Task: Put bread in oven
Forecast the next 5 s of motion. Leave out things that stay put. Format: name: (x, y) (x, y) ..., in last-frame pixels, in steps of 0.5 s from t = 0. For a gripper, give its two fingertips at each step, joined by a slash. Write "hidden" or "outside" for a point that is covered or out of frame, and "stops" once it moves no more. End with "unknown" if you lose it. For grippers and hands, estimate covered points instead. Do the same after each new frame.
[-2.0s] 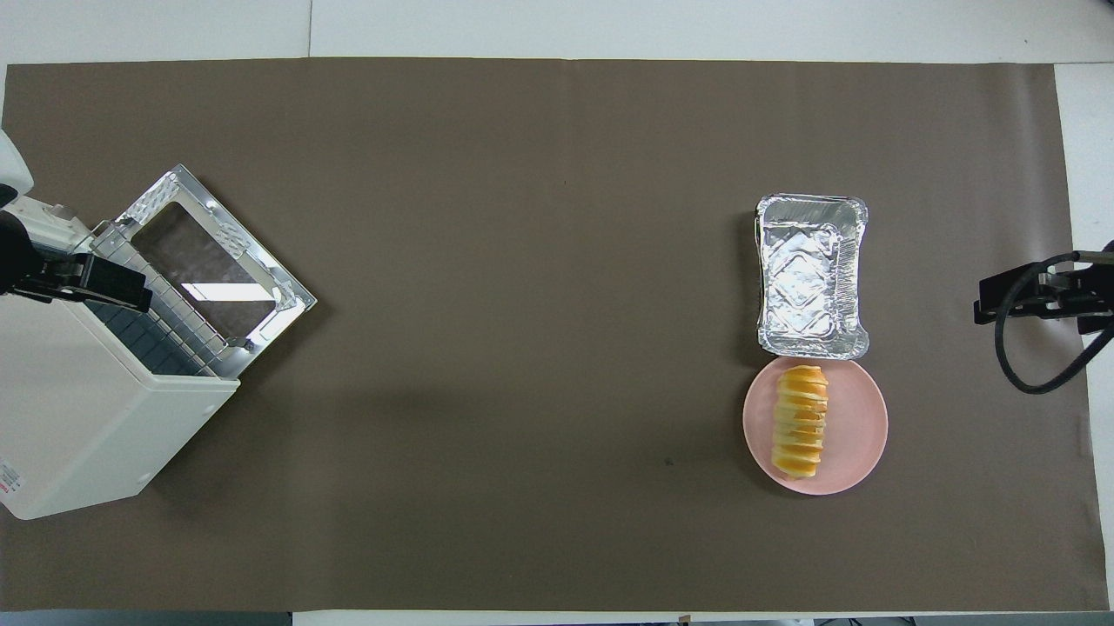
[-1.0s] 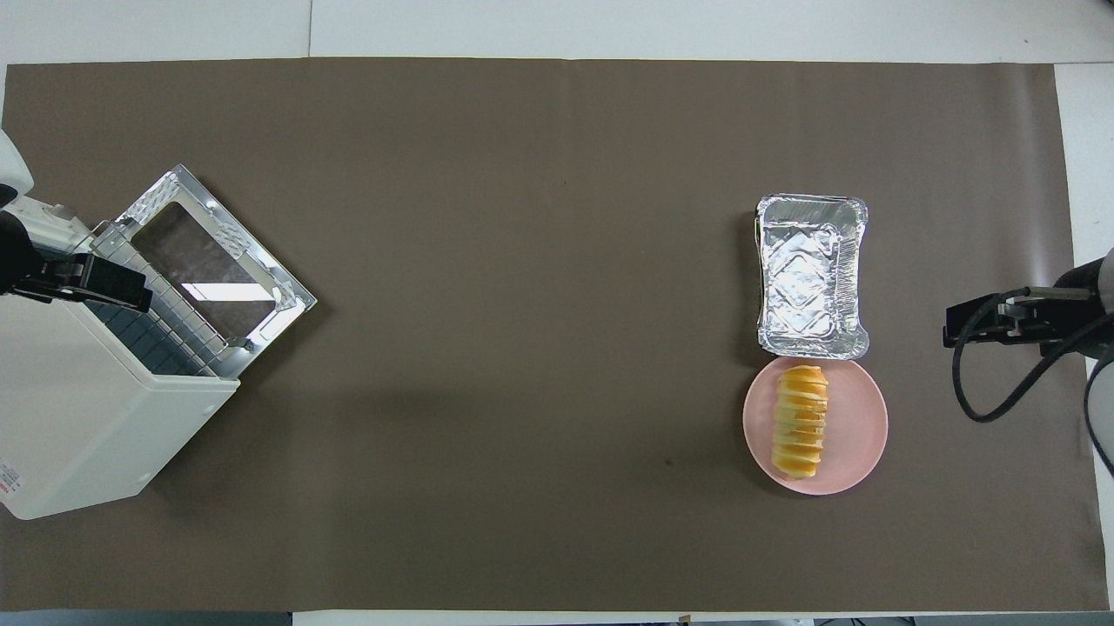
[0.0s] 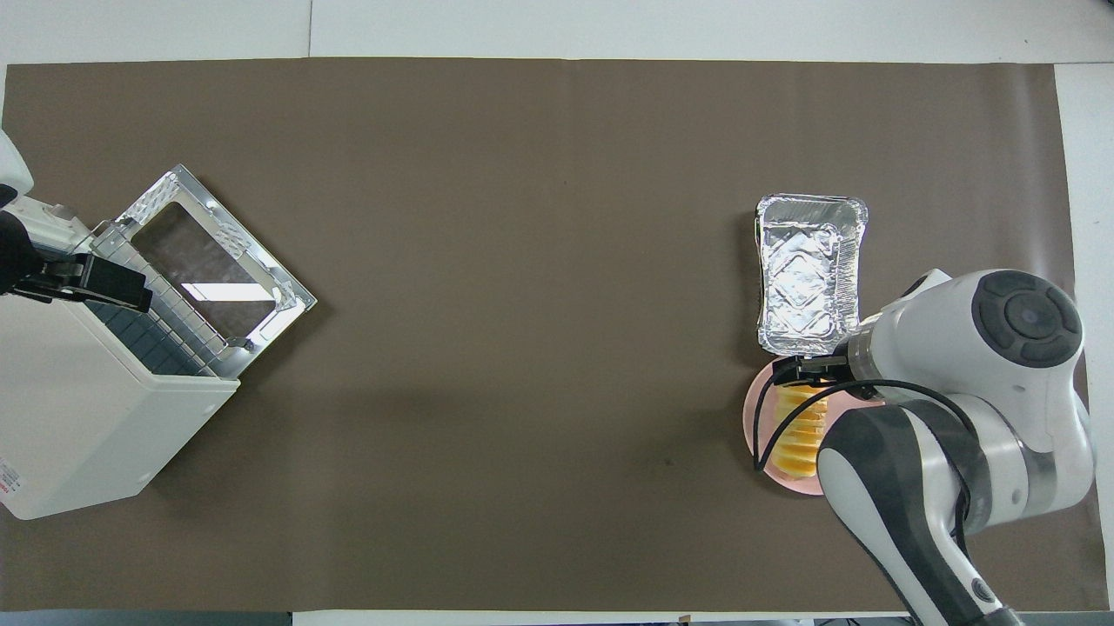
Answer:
yellow ridged bread: (801, 421) (801, 421) (801, 421) (823, 401) (872, 330) (858, 269) (796, 267) (788, 275) stops
robot's right gripper: (853, 379)/(783, 379) (834, 415)/(770, 411) (815, 429)/(779, 426) (815, 425)/(805, 424) (892, 332)/(884, 332) (830, 271)/(823, 271) (797, 275)/(791, 275) (794, 280)/(788, 281) (846, 256)/(799, 259) (895, 259)/(834, 265) (872, 279)/(820, 285)

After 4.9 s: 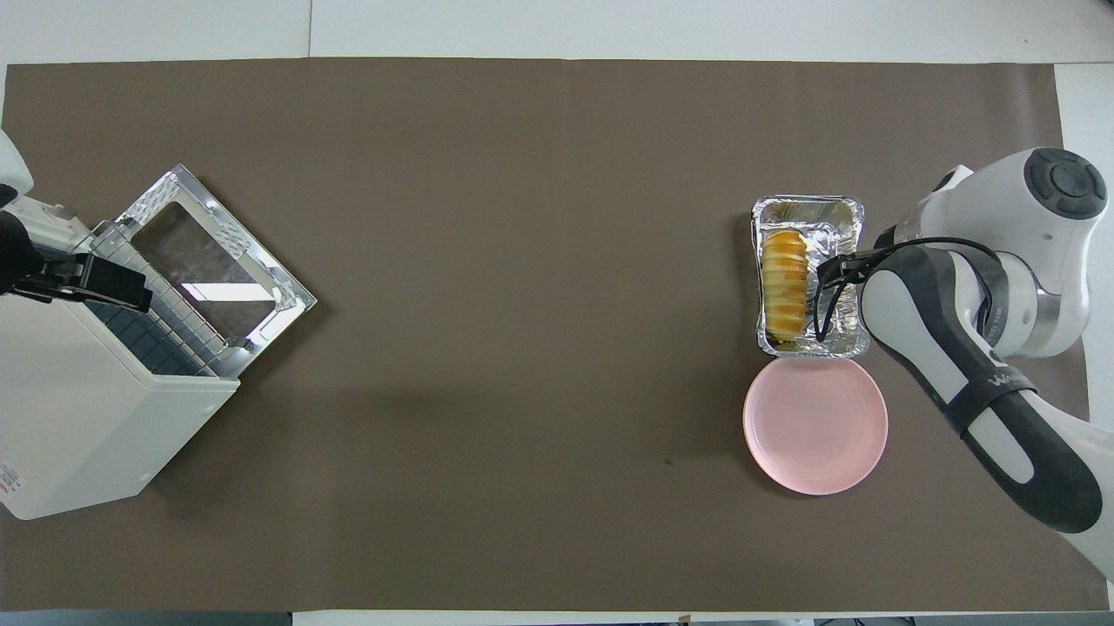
yellow ridged bread: (785, 283) (781, 281) (727, 258) (599, 239) (541, 244) (514, 255) stops
aluminium foil tray: (809, 275) (805, 272) (748, 244) (620, 228) (559, 233) (531, 246) stops
robot's left gripper: (138, 299)/(46, 291) (138, 299)/(46, 291) (138, 299)/(46, 291) (138, 299)/(46, 291) (138, 299)/(46, 291) (138, 299)/(46, 291) (138, 299)/(46, 291) (137, 299)/(45, 291) (140, 297)/(47, 290) (320, 258)/(234, 252) (529, 219)/(455, 228)
robot's right gripper: (874, 277)/(820, 283) (848, 283)/(835, 285) (794, 242)/(793, 242) (658, 236)/(657, 236) (586, 243)/(585, 243) (573, 256)/(572, 256) (591, 264)/(556, 261) (643, 239)/(591, 229) (849, 267)/(768, 260) (1038, 295)/(948, 293) (1067, 291)/(978, 284)

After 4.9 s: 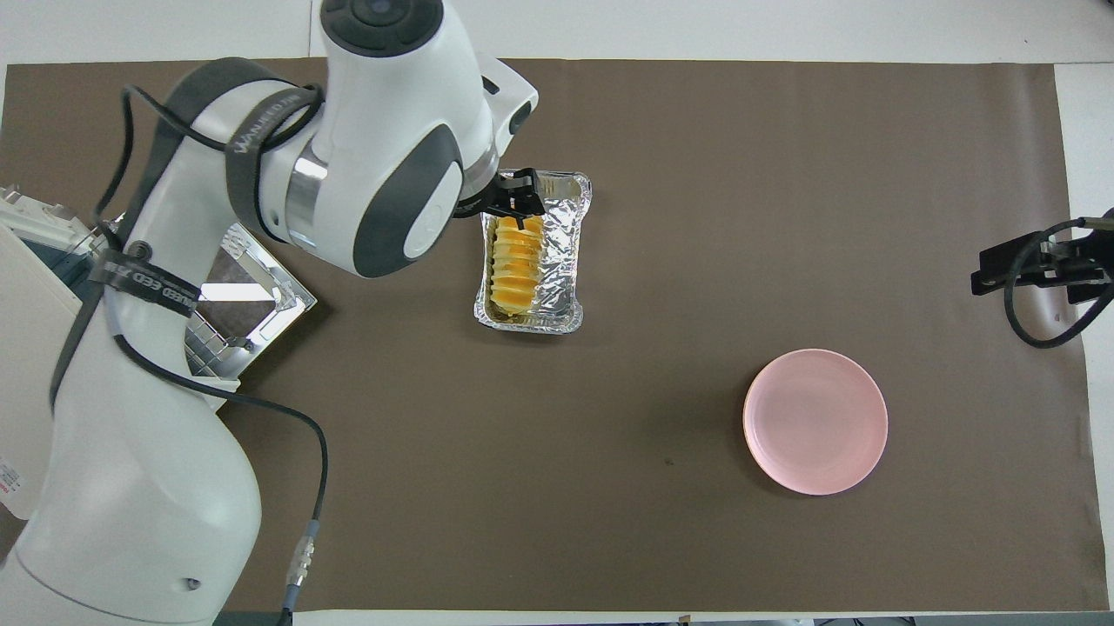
yellow ridged bread: (517, 259) (517, 259) (517, 259) (517, 259) (509, 254) (439, 247) (311, 240) (212, 240) (145, 275) (114, 301) (108, 314)
aluminium foil tray: (533, 250) (533, 250) (533, 250) (533, 250) (523, 247) (453, 240) (324, 230) (212, 231) (145, 261) (116, 282) (108, 293)
robot's left gripper: (512, 217)/(437, 225) (619, 254)/(553, 262) (602, 264)/(553, 272) (594, 273)/(556, 279) (566, 269)/(565, 269) (511, 251)/(510, 251) (348, 206)/(347, 206) (248, 203)/(247, 204) (196, 228)/(195, 229) (165, 260)/(164, 261) (155, 281)/(154, 282)

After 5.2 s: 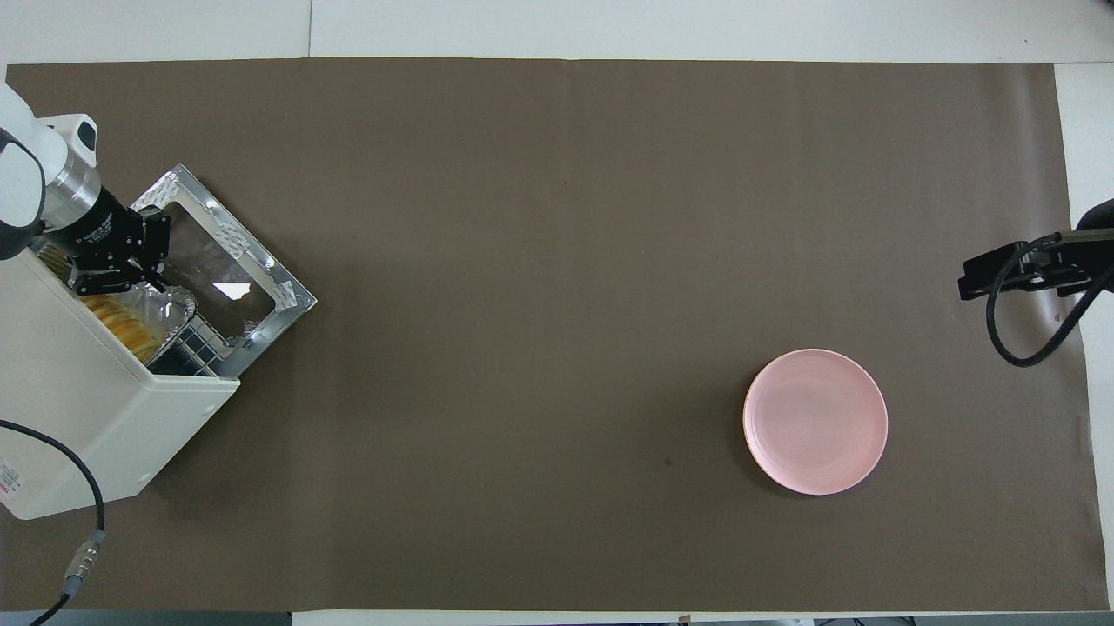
robot's left gripper: (160, 286)/(159, 287) (162, 288)/(160, 289) (158, 292)/(157, 292) (168, 271)/(131, 296) (190, 243)/(121, 279) (188, 231)/(107, 248) (156, 270)/(66, 269) (149, 326)/(58, 320) (149, 325)/(59, 320) (153, 307)/(64, 303) (155, 287)/(67, 283)

